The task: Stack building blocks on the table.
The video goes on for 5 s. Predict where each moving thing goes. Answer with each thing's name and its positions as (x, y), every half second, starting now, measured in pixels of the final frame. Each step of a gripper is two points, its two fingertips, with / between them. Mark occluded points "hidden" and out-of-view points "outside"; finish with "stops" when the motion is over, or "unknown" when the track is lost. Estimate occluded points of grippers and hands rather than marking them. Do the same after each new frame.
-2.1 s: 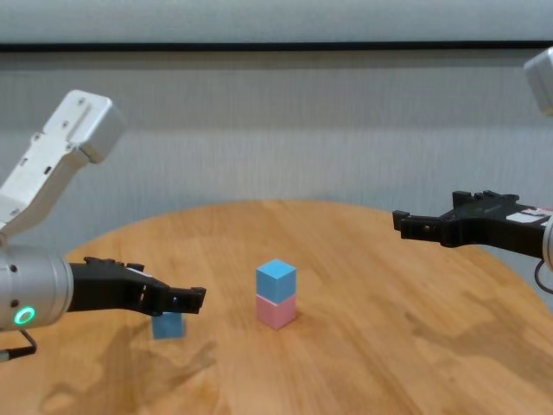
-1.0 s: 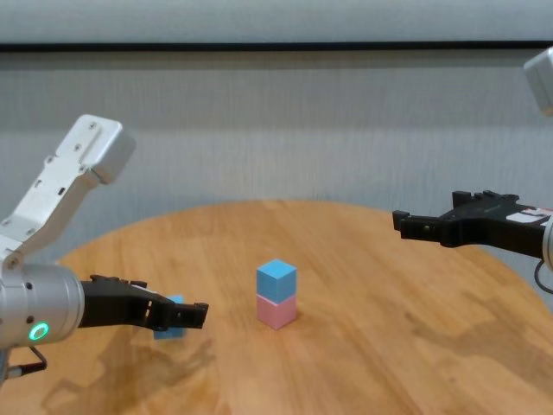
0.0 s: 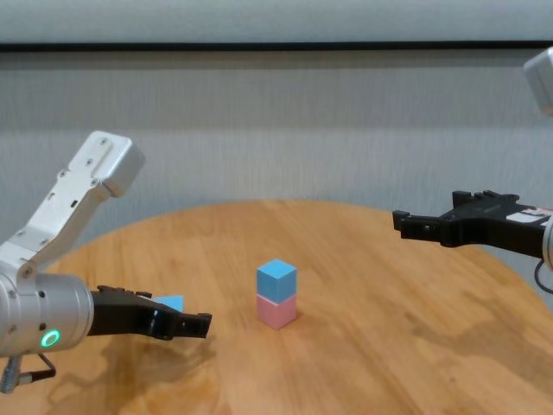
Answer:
blue cube block: (168, 317) (168, 317) (168, 317) (168, 317) (171, 318) (173, 319) (170, 306) (182, 270) (206, 224) (234, 214) (251, 210)
robot's left gripper: (146, 290)/(201, 310) (147, 290)/(202, 310) (149, 291)/(203, 311) (152, 292)/(204, 311) (160, 294)/(198, 308) (164, 296)/(195, 308) (162, 284)/(192, 296) (168, 237)/(198, 249) (200, 196)/(230, 210) (239, 190)/(268, 206) (253, 185)/(281, 202)

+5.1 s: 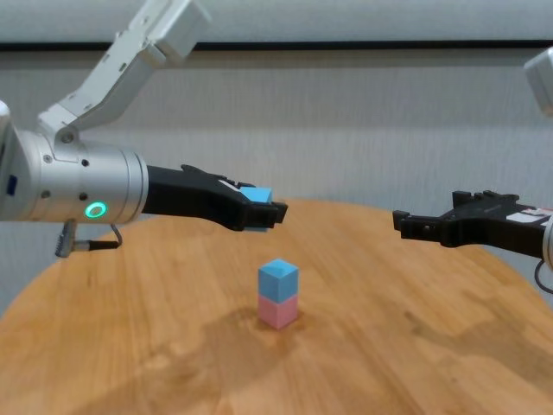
blue cube block: (255, 209) (269, 213) (284, 217) (290, 225) (292, 234) (288, 241) (283, 247) (283, 248) (280, 249) stops
robot's left gripper: (255, 184)/(282, 201) (269, 184)/(294, 202) (287, 189)/(311, 209) (295, 197)/(319, 218) (296, 206)/(319, 226) (291, 214)/(314, 233) (287, 220)/(310, 238) (286, 221)/(309, 239) (283, 221)/(306, 239) stops

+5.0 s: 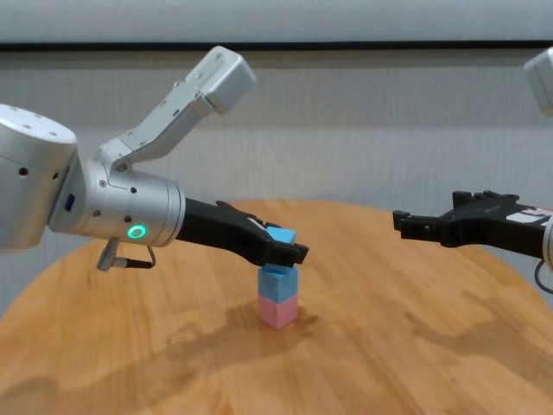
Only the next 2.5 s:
robot's left gripper: (280, 222)/(304, 241) (277, 218)/(310, 243) (263, 186)/(306, 214) (212, 145)/(259, 172) (169, 146)/(218, 175) (167, 149)/(216, 178)

